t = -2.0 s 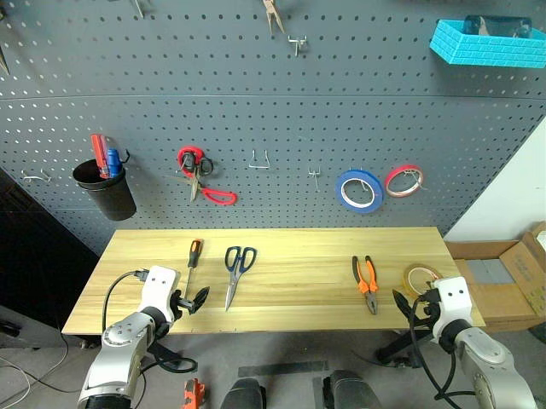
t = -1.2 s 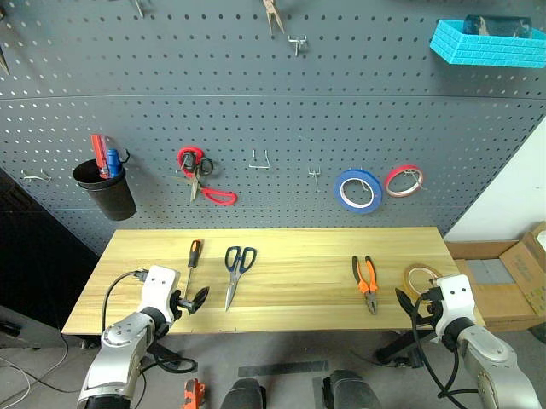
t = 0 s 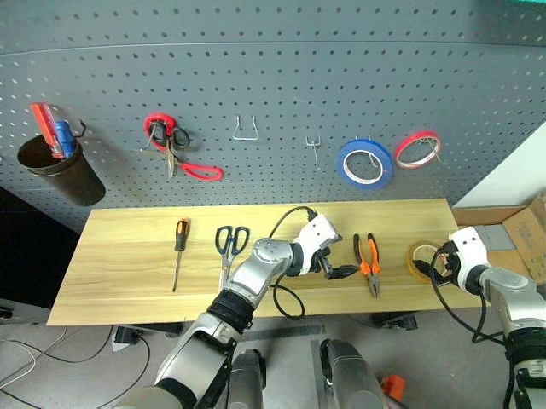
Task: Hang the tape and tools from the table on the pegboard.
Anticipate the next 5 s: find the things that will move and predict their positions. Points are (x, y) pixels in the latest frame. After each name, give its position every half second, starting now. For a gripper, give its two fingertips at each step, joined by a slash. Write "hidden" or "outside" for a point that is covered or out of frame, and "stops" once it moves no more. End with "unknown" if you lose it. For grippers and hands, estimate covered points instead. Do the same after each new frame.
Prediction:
yellow tape roll: (427, 262) (431, 257) (434, 253) (439, 256) (371, 225) (323, 192) (322, 195) (314, 182) (311, 165) (312, 157) (316, 155)
orange and black pliers: (369, 263) (371, 259) (370, 257) (374, 260) (365, 274) (373, 284) (370, 284) (367, 277) (367, 264) (369, 260) (372, 259)
blue-handled scissors: (229, 253) (229, 249) (228, 247) (231, 249) (229, 264) (242, 270) (243, 272) (237, 266) (231, 255) (229, 249) (229, 248)
black and orange screwdriver: (180, 249) (178, 243) (177, 241) (181, 243) (187, 258) (202, 259) (200, 262) (191, 259) (182, 250) (178, 243) (178, 242)
left gripper: (359, 268)/(342, 238) (369, 276)/(354, 244) (373, 287)/(361, 254) (359, 270)/(346, 234) (313, 252)/(288, 224) (295, 241)/(264, 219) (297, 246)/(269, 222) (298, 270)/(274, 245) (295, 291)/(271, 262) (293, 297)/(267, 268) (293, 286)/(267, 259)
right gripper: (413, 261)/(444, 248) (399, 265)/(431, 247) (414, 256)/(439, 244) (425, 273)/(433, 267) (353, 246)/(354, 234) (311, 215)/(316, 205) (329, 242)/(344, 229) (352, 265)/(378, 254) (351, 254)/(383, 245) (356, 246)/(387, 239) (358, 249)/(392, 242)

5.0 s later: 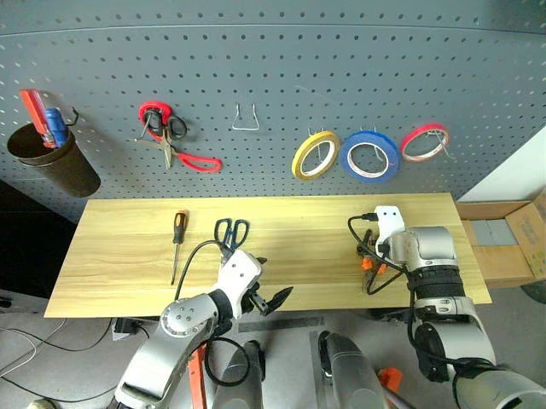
orange and black pliers: (372, 259) (372, 259) (372, 259) (372, 259) (372, 259) (372, 259) (372, 259) (371, 260) (370, 261) (365, 258) (359, 254)
left gripper: (293, 286)/(267, 259) (293, 281)/(267, 254) (293, 278)/(267, 251) (290, 278)/(264, 251) (288, 280)/(262, 252) (285, 281)/(260, 253) (282, 283)/(256, 254) (278, 284)/(252, 256) (277, 283)/(251, 255) (279, 280)/(254, 252) (284, 277)/(260, 250)
right gripper: (358, 249)/(392, 242) (360, 240)/(397, 243) (366, 241)/(400, 248) (368, 243)/(400, 252) (364, 242)/(397, 251) (361, 241)/(394, 250) (357, 243)/(390, 250) (351, 244)/(383, 251) (346, 248)/(377, 252) (347, 254)/(375, 251) (349, 262)/(374, 249)

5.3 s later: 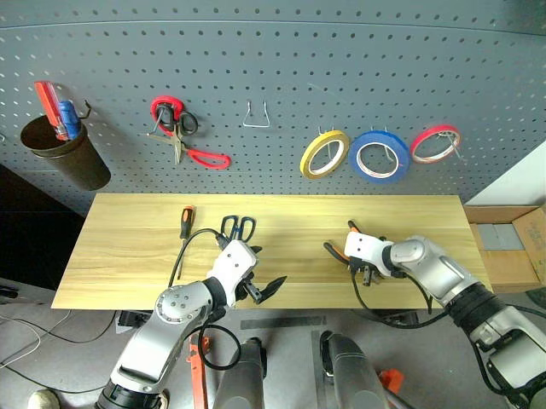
orange and black pliers: (355, 252) (363, 250) (367, 251) (365, 250) (365, 249) (369, 239) stops
right gripper: (350, 267)/(373, 248) (366, 266)/(384, 243) (380, 269)/(389, 244) (375, 280)/(388, 252) (380, 274)/(392, 252) (384, 270)/(396, 253) (391, 269)/(401, 251) (387, 266)/(398, 246) (370, 258)/(385, 237) (357, 252)/(375, 230) (349, 249)/(367, 227)

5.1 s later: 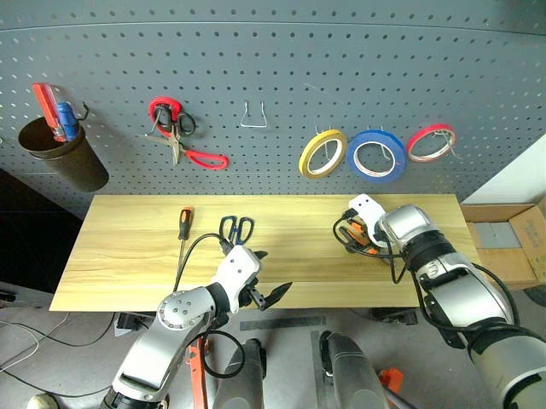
yellow tape roll: (323, 154) (323, 154) (322, 154) (326, 164) (331, 177) (331, 177) (332, 176) (320, 176) stops
orange and black pliers: (368, 242) (368, 242) (350, 245) (275, 169) (257, 96) (268, 118) (273, 128) (262, 132) (259, 130) stops
blue-handled scissors: (234, 245) (234, 245) (233, 245) (238, 252) (247, 255) (245, 256) (245, 258) (240, 260) (238, 259) (234, 259) (226, 260)
black and orange screwdriver: (184, 238) (184, 238) (182, 238) (191, 243) (201, 246) (199, 247) (199, 248) (192, 253) stops
left gripper: (293, 282)/(268, 253) (293, 281)/(268, 252) (299, 302)/(272, 270) (268, 271)/(229, 255) (260, 210)/(218, 196) (262, 196)/(223, 182) (261, 201)/(224, 187) (250, 233)/(209, 232) (239, 262)/(201, 262) (230, 275)/(205, 274) (218, 278)/(212, 276)
right gripper: (347, 248)/(366, 226) (350, 244)/(363, 229) (333, 251)/(347, 234) (256, 173)/(282, 157) (235, 94)/(265, 86) (250, 119)/(274, 114) (259, 156)/(291, 149) (275, 255)/(292, 221) (261, 286)/(270, 241) (251, 283)/(261, 238) (254, 279)/(266, 237)

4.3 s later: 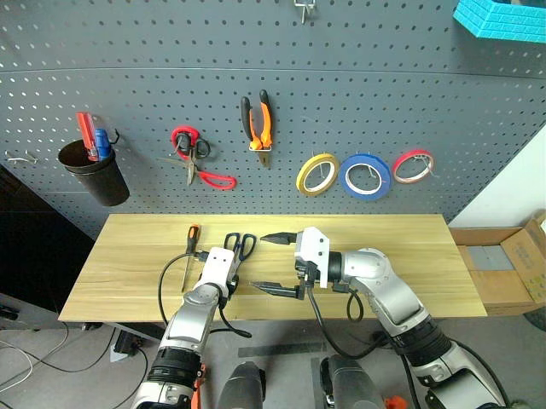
yellow tape roll: (317, 175) (319, 175) (326, 178) (332, 183) (332, 187) (330, 186) (326, 184) (325, 170) (320, 158) (321, 160) (328, 169)
orange and black pliers: (258, 130) (259, 128) (269, 131) (278, 137) (279, 141) (277, 141) (272, 140) (264, 121) (252, 105) (254, 108) (266, 119)
blue-handled scissors: (237, 258) (229, 259) (206, 233) (191, 199) (206, 183) (210, 178) (209, 171) (196, 155) (179, 145) (182, 147) (196, 153)
black and orange screwdriver: (190, 252) (190, 252) (197, 251) (204, 253) (206, 255) (204, 255) (201, 255) (191, 246) (186, 240) (154, 183) (100, 90)
left gripper: (235, 274)/(202, 273) (223, 277)/(210, 275) (197, 259)/(189, 257) (183, 232)/(175, 230) (201, 215)/(194, 213) (210, 227)/(189, 224) (207, 256)/(159, 253) (197, 244)/(154, 242) (194, 241)/(174, 239) (157, 184)/(148, 182) (105, 90)/(94, 88)
right gripper: (250, 284)/(259, 239) (253, 281)/(264, 237) (257, 254)/(275, 213) (260, 220)/(284, 182) (259, 202)/(284, 169) (259, 212)/(285, 178) (249, 235)/(271, 200) (221, 234)/(243, 198) (219, 230)/(243, 197) (215, 204)/(243, 170) (206, 161)/(241, 126)

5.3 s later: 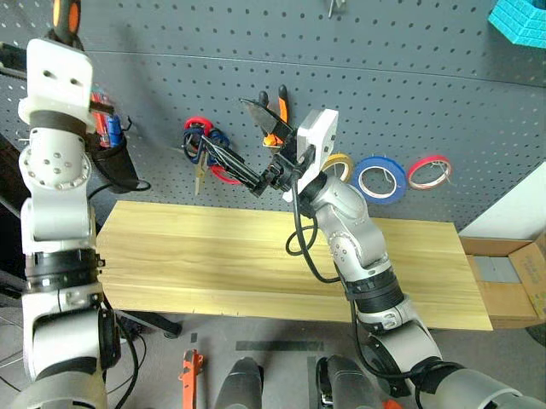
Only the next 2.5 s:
yellow tape roll: (332, 175) (328, 174) (327, 171) (327, 170) (327, 171) (321, 181)
orange and black pliers: (274, 125) (269, 124) (265, 122) (264, 119) (267, 122) (265, 136)
black and orange screwdriver: (68, 34) (80, 67) (104, 124) (96, 124) (99, 126) (113, 141)
left gripper: (73, 33)/(61, 32) (86, 67)/(75, 66) (114, 112)/(102, 112) (117, 115)/(60, 119) (183, 134)/(115, 127) (257, 225)/(213, 221)
right gripper: (200, 135)/(240, 99) (213, 129)/(254, 94) (224, 154)/(259, 119) (229, 156)/(264, 121) (285, 204)/(311, 165) (336, 218)/(373, 210)

